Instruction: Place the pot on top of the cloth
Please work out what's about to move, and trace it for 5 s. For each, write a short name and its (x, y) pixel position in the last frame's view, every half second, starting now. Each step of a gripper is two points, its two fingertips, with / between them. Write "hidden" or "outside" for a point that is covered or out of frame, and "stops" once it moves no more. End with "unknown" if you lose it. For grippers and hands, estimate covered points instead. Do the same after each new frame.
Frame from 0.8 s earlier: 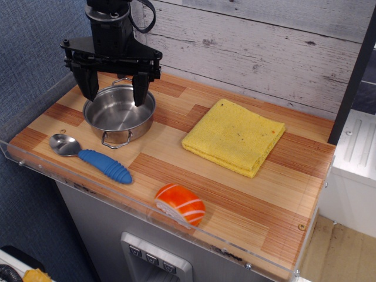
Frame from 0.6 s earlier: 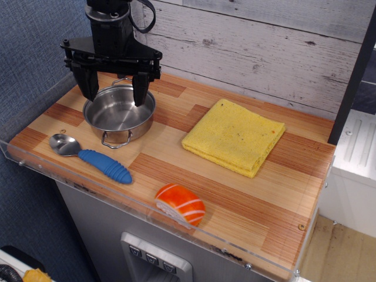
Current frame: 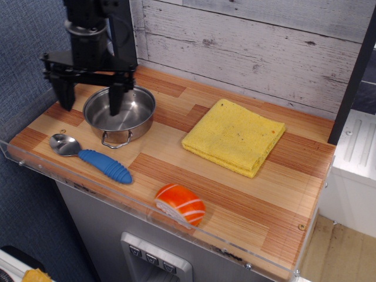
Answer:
silver pot: (119, 113) (119, 113) (119, 113) (120, 113) (126, 106) (126, 99) (135, 96) (174, 103) (221, 114) (242, 122) (239, 124)
black gripper: (68, 110)/(114, 115) (54, 110)/(98, 112) (66, 113)/(107, 113) (80, 122)/(105, 123) (91, 120)/(102, 118) (91, 115)/(101, 112) (101, 115)/(110, 110) (141, 124)/(150, 119) (191, 137)/(200, 131) (212, 144)/(223, 137) (201, 145)/(219, 136)

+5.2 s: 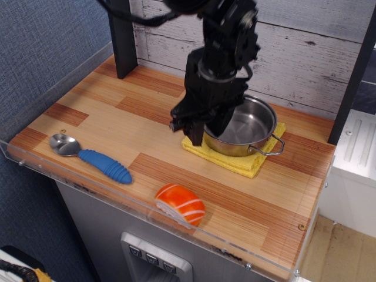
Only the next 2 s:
black gripper: (197, 145)/(217, 136) (156, 148)/(193, 144) (115, 150)/(168, 153) (80, 176)/(130, 182) (45, 201)/(91, 211)

